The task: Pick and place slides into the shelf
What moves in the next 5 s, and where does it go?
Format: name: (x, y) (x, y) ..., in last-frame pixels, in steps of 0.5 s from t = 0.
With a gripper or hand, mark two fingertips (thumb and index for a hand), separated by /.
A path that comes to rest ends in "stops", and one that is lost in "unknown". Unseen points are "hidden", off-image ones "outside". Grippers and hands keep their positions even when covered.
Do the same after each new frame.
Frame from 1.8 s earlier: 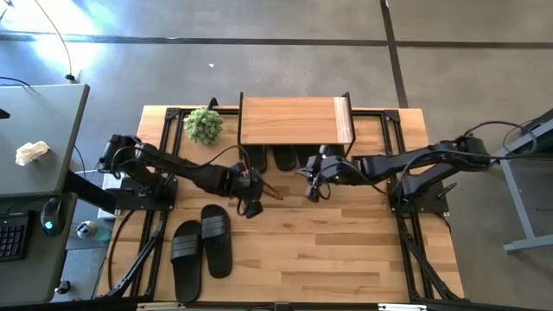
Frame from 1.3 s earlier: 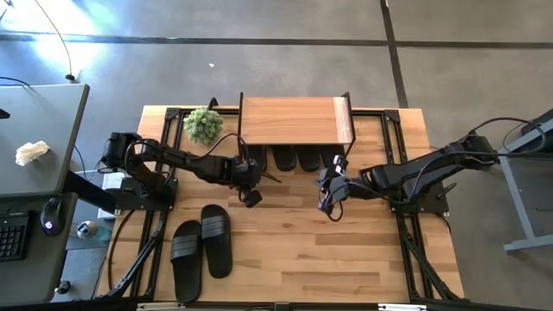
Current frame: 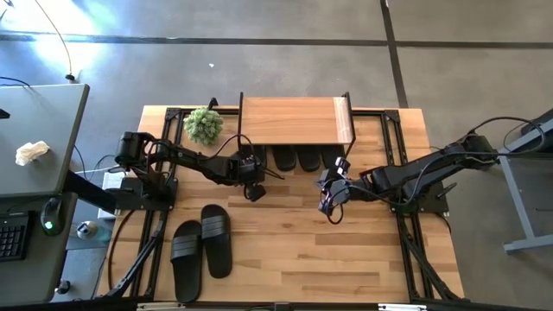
robot's left gripper: (257, 174)/(257, 174) (265, 190)/(265, 191) (268, 221)/(268, 221) (288, 230)/(287, 230) (294, 213)/(294, 213) (297, 208)/(297, 208) (296, 207)/(296, 207) (265, 217)/(265, 217) (227, 212)/(227, 212) (219, 218)/(219, 218) (222, 239)/(222, 239)
robot's right gripper: (314, 183)/(314, 183) (313, 185)/(313, 185) (315, 186)/(315, 186) (325, 186)/(325, 186) (363, 214)/(363, 214) (332, 197)/(332, 197) (341, 137)/(341, 137) (362, 142)/(362, 142) (361, 152)/(361, 152) (363, 135)/(363, 135) (364, 132)/(364, 132)

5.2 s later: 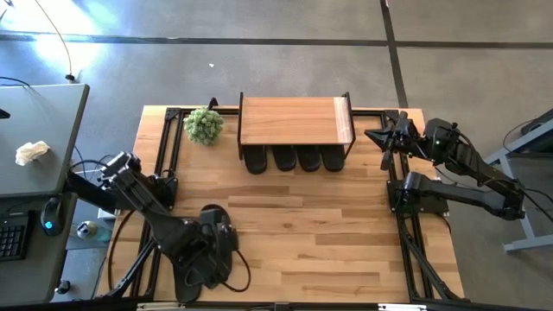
black slide sandal: (217, 241) (217, 241) (217, 241) (217, 241) (216, 241) (218, 242) (234, 252) (270, 236) (299, 160) (289, 108) (285, 108)
robot's left gripper: (229, 246)/(229, 246) (222, 248)/(223, 251) (218, 234)/(220, 248) (216, 227)/(220, 242) (212, 217)/(216, 230) (215, 216)/(216, 222) (228, 229)/(228, 229) (277, 221)/(277, 221) (301, 123)/(301, 123) (288, 80)/(288, 80) (284, 89)/(284, 89)

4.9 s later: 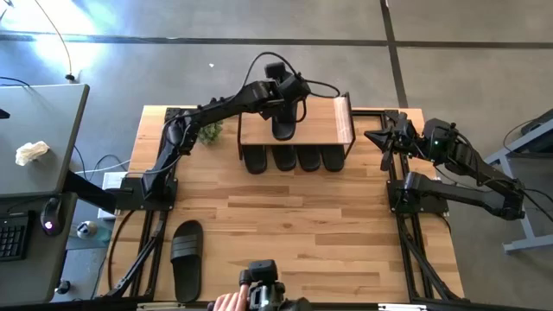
black slide sandal: (285, 106) (285, 113) (284, 118) stops
human hand: (262, 309)/(245, 284) (263, 309)/(246, 284) (263, 309)/(248, 285) (262, 309)/(247, 287) (261, 309)/(246, 289) (260, 309)/(245, 297) outside outside outside outside outside
robot's left gripper: (283, 86)/(283, 86) (282, 97)/(282, 97) (284, 101)/(284, 103) (284, 99)/(285, 107) (282, 100)/(284, 110) (282, 107)/(284, 117) (281, 134)/(282, 146) (266, 219)/(264, 231) (242, 259)/(241, 273) (199, 294)/(197, 305) (169, 258)/(169, 260)

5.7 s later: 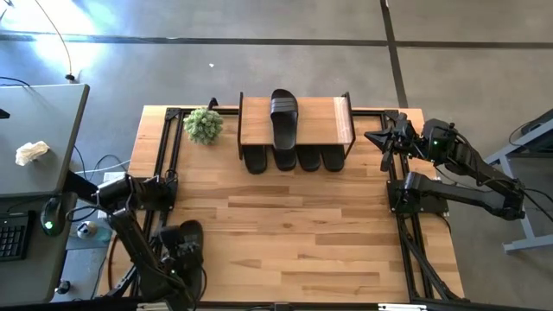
black slide sandal: (187, 261) (187, 261) (187, 261) (187, 261) (187, 260) (189, 260) (215, 263) (255, 268) (284, 190) (260, 122) (258, 86)
robot's left gripper: (183, 240)/(186, 253) (180, 240)/(182, 251) (190, 252)/(190, 263) (184, 252)/(184, 265) (187, 248)/(187, 259) (195, 247)/(196, 251) (200, 255)/(200, 255) (252, 257)/(252, 258) (276, 170)/(277, 170) (256, 98)/(256, 98) (258, 68)/(258, 68)

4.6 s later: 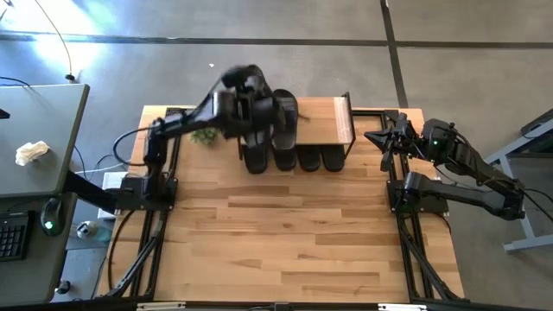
black slide sandal: (255, 108) (258, 89) (257, 100) (258, 109) (259, 115) (257, 119) stops
human hand: outside (219, 309)/(202, 299) (230, 309)/(213, 285) (235, 309)/(219, 292) (237, 309)/(222, 298) (236, 309)/(222, 305) (236, 309)/(222, 306) (236, 309)/(221, 306) outside outside outside
robot's left gripper: (251, 89)/(251, 89) (260, 70)/(260, 70) (260, 83)/(260, 83) (264, 95)/(264, 95) (263, 100)/(263, 100) (264, 104)/(264, 104) (264, 107)/(264, 107) (263, 104)/(264, 110) (262, 105)/(263, 117) (284, 107)/(285, 120) (289, 109)/(288, 122)

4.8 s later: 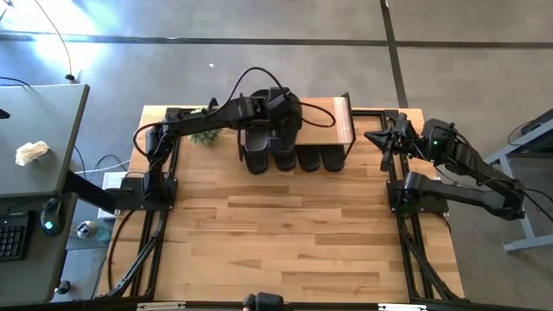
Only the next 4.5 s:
human hand: outside (267, 309)/(253, 297) (264, 309)/(250, 298) (261, 309)/(247, 299) (258, 309)/(244, 301) (257, 309)/(243, 301) (258, 309)/(244, 301) (255, 309)/(240, 300) (253, 309)/(239, 305) outside
robot's left gripper: (289, 110)/(289, 123) (290, 108)/(289, 119) (287, 102)/(287, 112) (286, 105)/(286, 106) (279, 103)/(279, 104) (279, 102)/(280, 104) (281, 105)/(282, 110) (279, 103)/(281, 114) (280, 105)/(283, 117) (286, 119)/(290, 131)

